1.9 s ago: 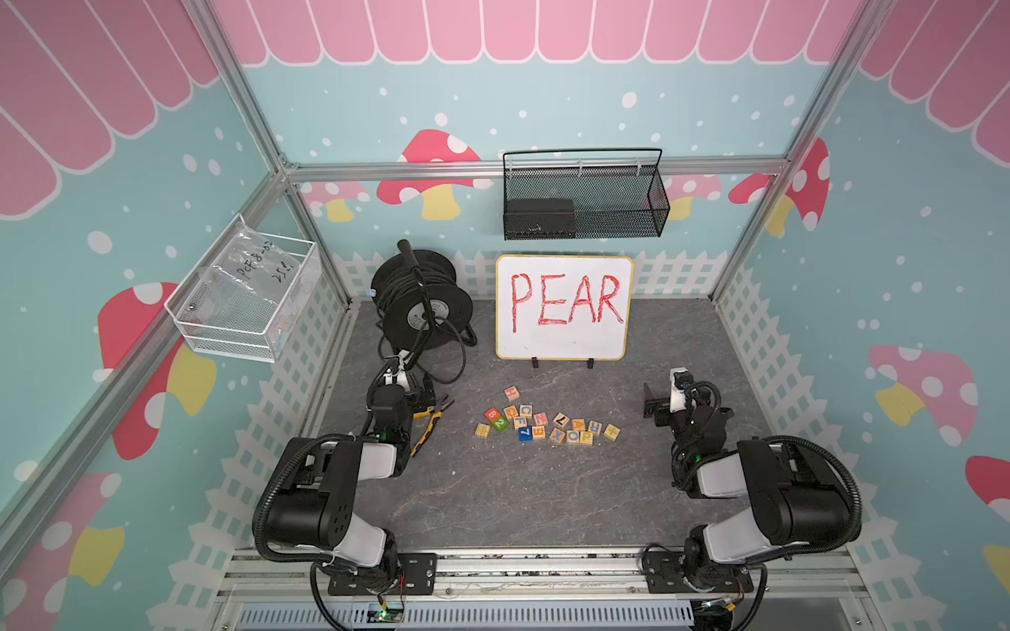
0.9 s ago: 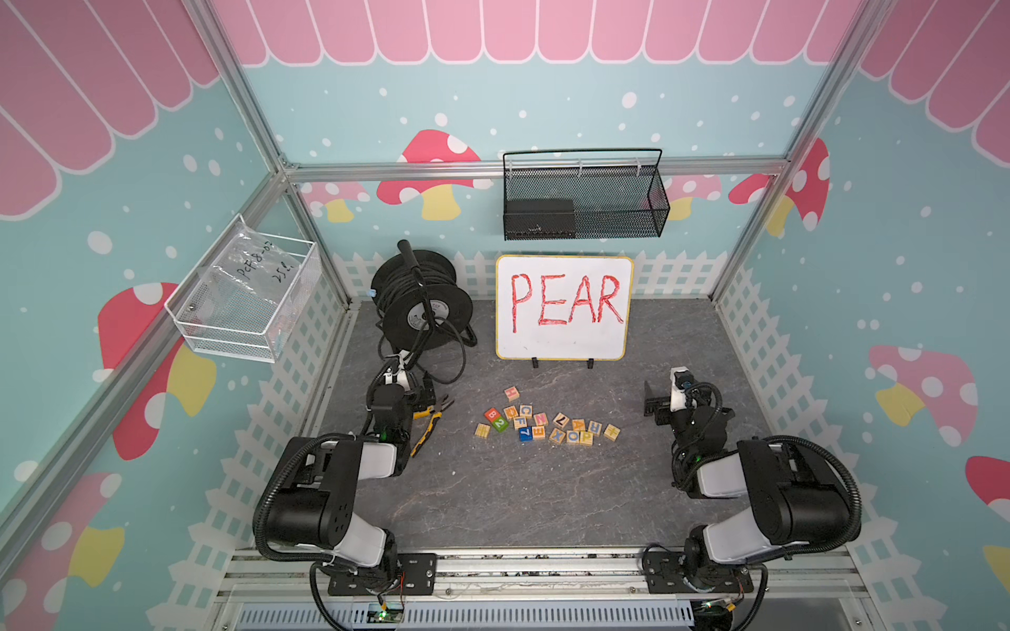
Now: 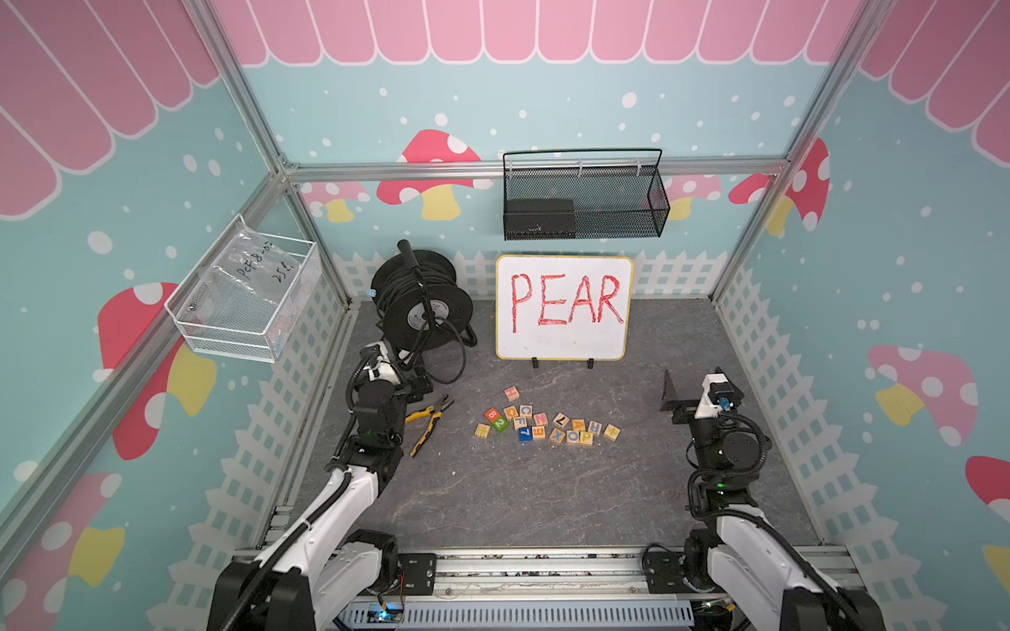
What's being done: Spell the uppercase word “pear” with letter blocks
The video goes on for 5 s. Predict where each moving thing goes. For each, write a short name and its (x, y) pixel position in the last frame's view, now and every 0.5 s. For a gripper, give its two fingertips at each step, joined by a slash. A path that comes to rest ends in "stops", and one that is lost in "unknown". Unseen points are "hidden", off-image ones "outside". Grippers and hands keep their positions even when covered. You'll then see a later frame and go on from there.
robot's left gripper: (380, 366)/(420, 357) (455, 383)/(490, 377) (516, 419)/(548, 415) (511, 415)/(541, 409) (552, 414)/(591, 420) (579, 439)/(615, 451) (589, 438)/(623, 449) (582, 434)/(614, 443) stops
robot's right gripper: (667, 371)/(715, 369) (612, 366)/(641, 355) (569, 411)/(586, 399) (587, 402)/(605, 398) (636, 362)/(681, 373) (674, 373)/(720, 390) (671, 386)/(717, 401) stops

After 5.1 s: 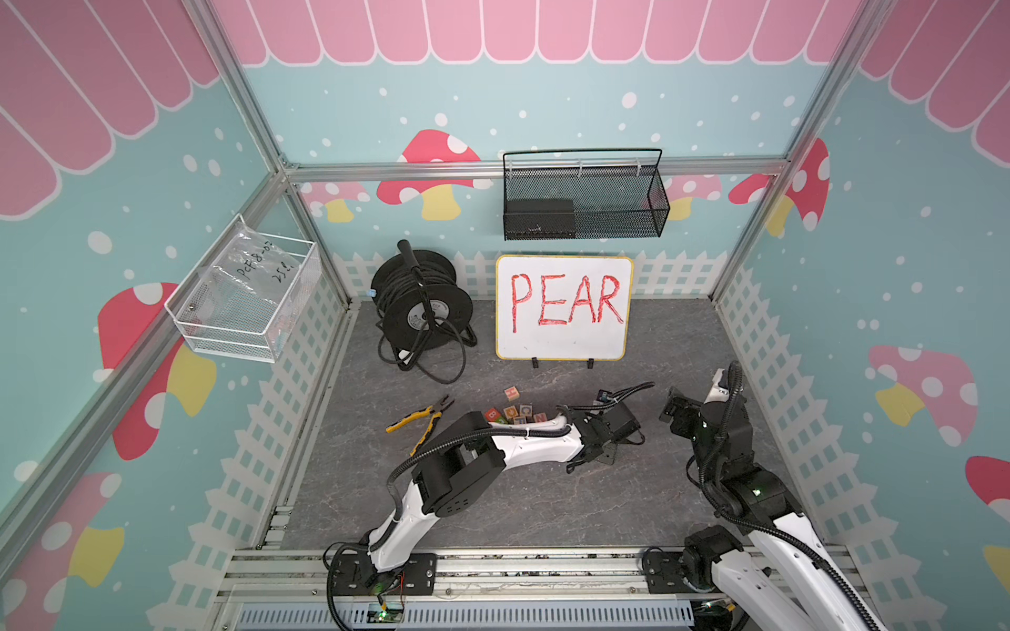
robot's left gripper: (584, 438)/(609, 446) (585, 439)/(600, 445) (585, 439)/(598, 444) (557, 436)/(571, 439) (511, 459)/(524, 460) (503, 467)/(517, 468) (501, 467)/(520, 467) (508, 442)/(536, 445) (539, 423)/(569, 430) (548, 414)/(577, 423) (516, 403)/(544, 410)
robot's right gripper: (673, 389)/(718, 404) (672, 389)/(718, 404) (668, 389)/(714, 402) (634, 383)/(675, 384) (599, 389)/(629, 378) (596, 392)/(624, 381) (599, 390)/(627, 379) (617, 386)/(653, 385) (649, 389)/(690, 401) stops

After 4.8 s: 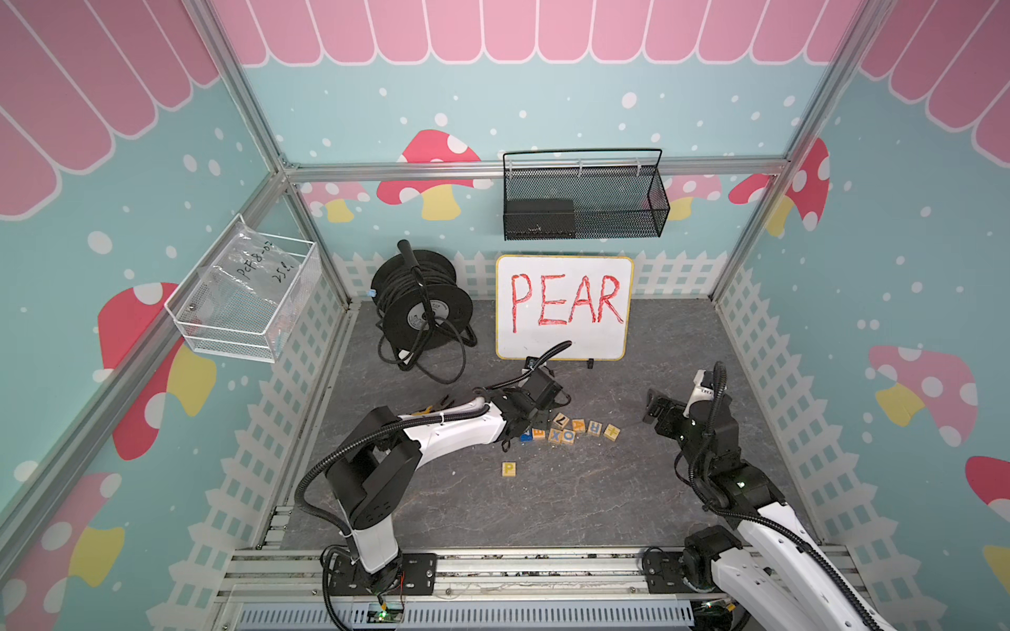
robot's left gripper: (518, 402)/(546, 409) (521, 418)/(548, 426) (531, 435)/(559, 438) (533, 441)/(561, 441) (534, 438)/(561, 436) (532, 432)/(557, 430) (529, 431)/(550, 431) (535, 429)/(552, 431) (531, 430)/(550, 431) stops

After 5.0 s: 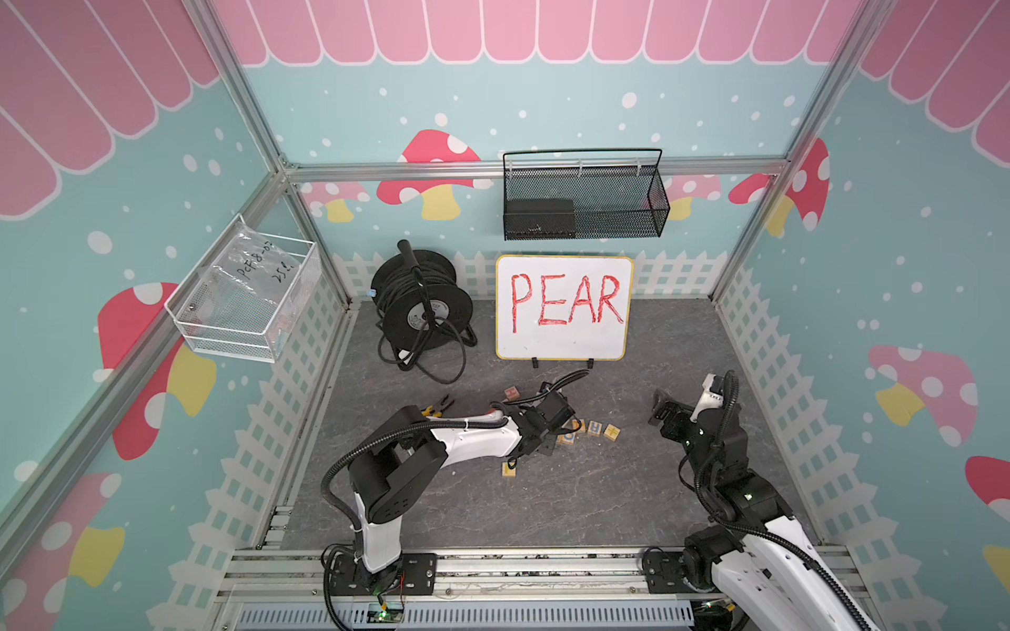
robot's left gripper: (532, 430)/(543, 434) (536, 440)/(545, 446) (539, 465)/(548, 476) (535, 448)/(559, 466) (527, 457)/(556, 455) (533, 476)/(559, 468) (537, 477)/(560, 469) (541, 474)/(556, 470) (530, 471)/(543, 472) (522, 474)/(535, 474) (518, 476)/(532, 477)
robot's right gripper: (658, 391)/(699, 406) (659, 392)/(700, 407) (659, 393)/(700, 408) (660, 393)/(701, 408) (620, 402)/(655, 395) (596, 431)/(616, 406) (591, 434)/(608, 410) (594, 429)/(616, 410) (593, 424)/(618, 408) stops

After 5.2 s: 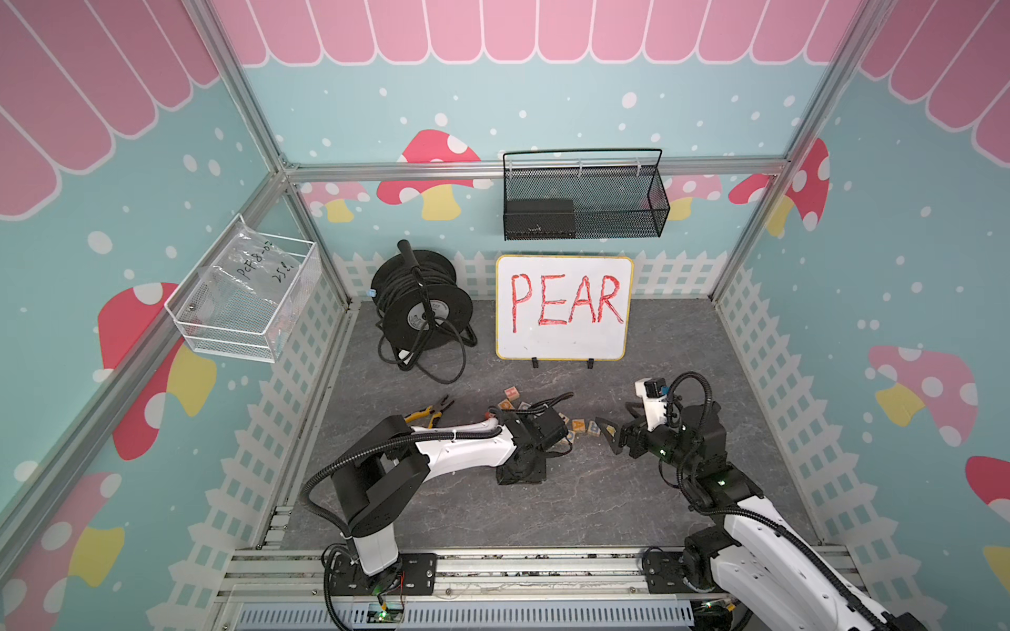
robot's left gripper: (518, 476)/(533, 477) (522, 469)/(541, 470) (553, 427)/(574, 435) (577, 413)/(590, 430) stops
robot's right gripper: (597, 418)/(625, 405) (598, 418)/(626, 405) (617, 401)/(652, 397) (637, 395)/(678, 401) (646, 397)/(687, 406) stops

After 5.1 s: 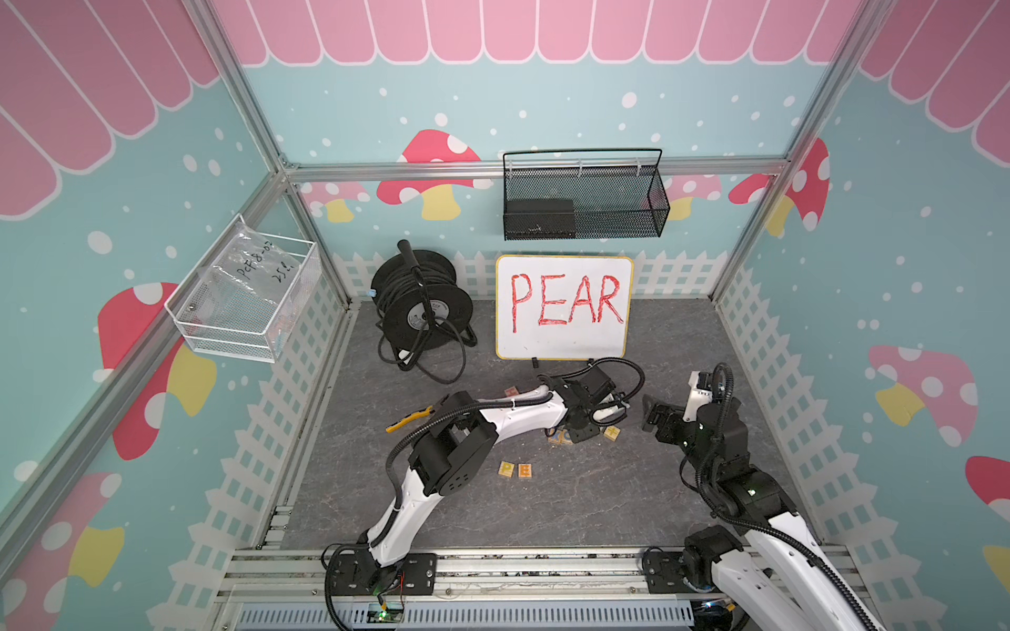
robot's left gripper: (582, 416)/(588, 432) (578, 421)/(586, 435) (575, 425)/(583, 437) (578, 423)/(588, 436) (580, 425)/(587, 434) (577, 407)/(585, 414) (532, 445)/(542, 449) (537, 454)/(548, 457) (539, 466)/(550, 468) stops
robot's right gripper: (646, 397)/(686, 405) (646, 397)/(686, 405) (646, 397)/(686, 405) (647, 396)/(688, 405) (652, 395)/(693, 404) (652, 391)/(694, 397) (617, 390)/(652, 383) stops

